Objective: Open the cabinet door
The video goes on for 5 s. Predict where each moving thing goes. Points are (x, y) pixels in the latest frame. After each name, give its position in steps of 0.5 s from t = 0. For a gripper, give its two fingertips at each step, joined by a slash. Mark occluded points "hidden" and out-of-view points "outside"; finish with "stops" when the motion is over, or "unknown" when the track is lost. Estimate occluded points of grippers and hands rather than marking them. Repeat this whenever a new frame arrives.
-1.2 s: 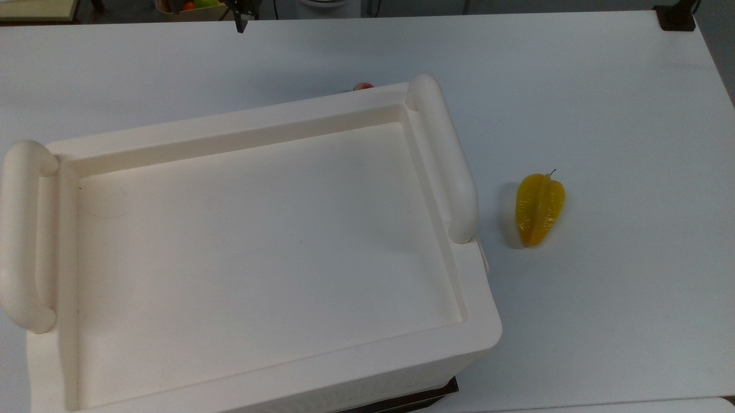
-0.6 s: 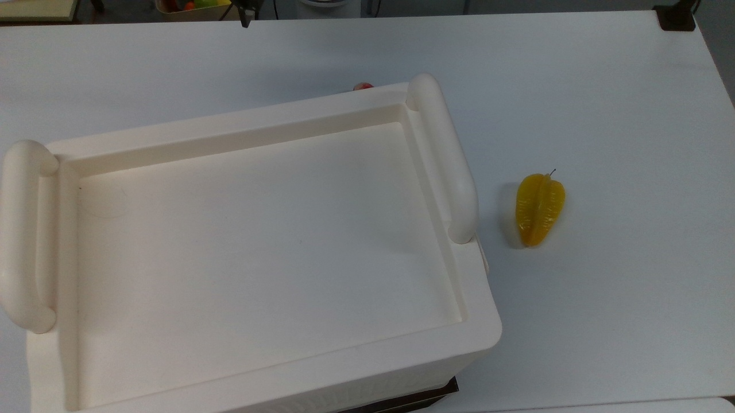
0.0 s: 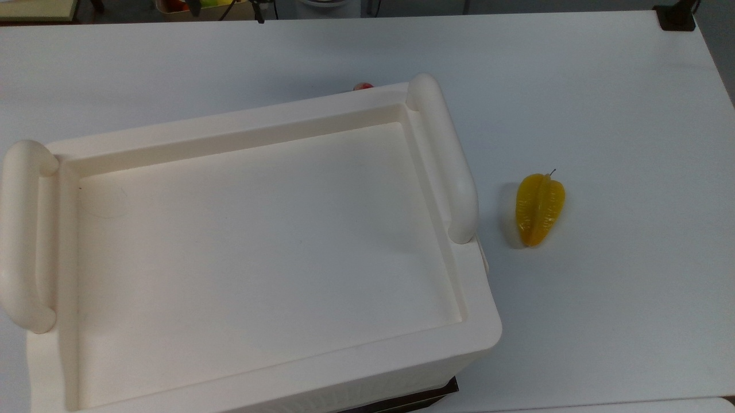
white cabinet door: hidden hidden hidden hidden hidden hidden hidden hidden (246, 137) (201, 96) (143, 87)
gripper: (204, 15)/(264, 21) (210, 42)/(270, 43) (233, 82)/(298, 71) (286, 119)/(357, 103) (307, 146)/(374, 132) (342, 162)/(369, 156) (357, 161)/(369, 158) (357, 158)/(369, 155) (329, 105)/(340, 102) (239, 31)/(250, 30) (169, 5)/(228, 14)

